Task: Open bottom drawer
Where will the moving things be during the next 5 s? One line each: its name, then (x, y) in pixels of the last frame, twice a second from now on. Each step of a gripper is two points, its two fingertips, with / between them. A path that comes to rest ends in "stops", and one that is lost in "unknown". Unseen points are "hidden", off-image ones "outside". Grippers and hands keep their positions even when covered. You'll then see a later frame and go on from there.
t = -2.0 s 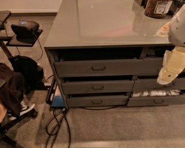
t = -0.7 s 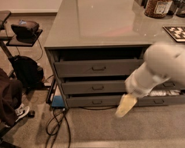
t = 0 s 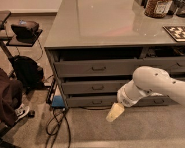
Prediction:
white gripper with tan fingers: (122, 90)/(108, 121) (122, 89)/(109, 118) (126, 87)/(114, 116) (128, 87)/(117, 117) (126, 86)/(116, 114) (124, 84)/(114, 110) (123, 84)/(112, 106) (122, 84)/(111, 106) (125, 87)/(112, 107) (128, 89)/(114, 107) (129, 89)/(115, 106)

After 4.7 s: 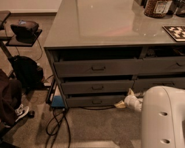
white gripper with tan fingers: (130, 89)/(115, 105) (129, 89)/(116, 107) (129, 89)/(116, 107) (128, 90)/(115, 108) (126, 93)/(115, 111) (125, 95)/(115, 113) (125, 95)/(115, 113) (118, 96)/(111, 115) (115, 95)/(110, 114) (114, 94)/(110, 113) (116, 92)/(110, 111)

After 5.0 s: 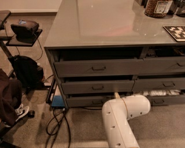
white gripper with tan fingers: (116, 92)/(110, 111) (115, 93)/(110, 110) (115, 93)/(110, 109) (114, 94)/(111, 106) (113, 95)/(112, 104) (113, 95)/(112, 104) (113, 95)/(112, 104) stops

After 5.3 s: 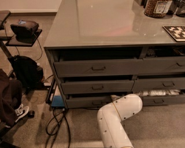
white gripper with tan fingers: (111, 96)/(111, 105) (111, 96)/(111, 105) (112, 96)/(111, 105) (112, 97)/(111, 106) (112, 97)/(111, 106) (112, 99)/(112, 107) (113, 100)/(112, 109) (113, 101)/(112, 109) (113, 101)/(112, 110) (113, 102)/(113, 111) (114, 104)/(113, 112)

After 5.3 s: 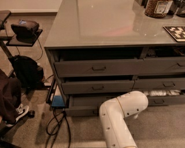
white gripper with tan fingers: (114, 105)/(113, 113) (114, 106)/(114, 114) (115, 107)/(114, 116) (115, 109)/(114, 117) (115, 109)/(115, 117) (115, 109)/(114, 117) (115, 109)/(114, 118) (116, 107)/(114, 120) (117, 106)/(113, 122) (117, 105)/(112, 124) (116, 106)/(110, 126)

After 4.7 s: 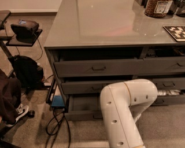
grey drawer with metal handle: (98, 107) (98, 107) (98, 107) (98, 107) (98, 107) (98, 107) (98, 107) (98, 108) (98, 108) (98, 111) (99, 114)
white gripper with tan fingers: (117, 104)/(112, 124) (116, 106)/(110, 126) (120, 114)/(112, 134) (129, 116)/(120, 136) (133, 108)/(124, 128) (126, 100)/(117, 116) (120, 97)/(111, 110) (119, 99)/(111, 112) (119, 101)/(112, 114) (119, 107)/(112, 120) (120, 112)/(113, 125)

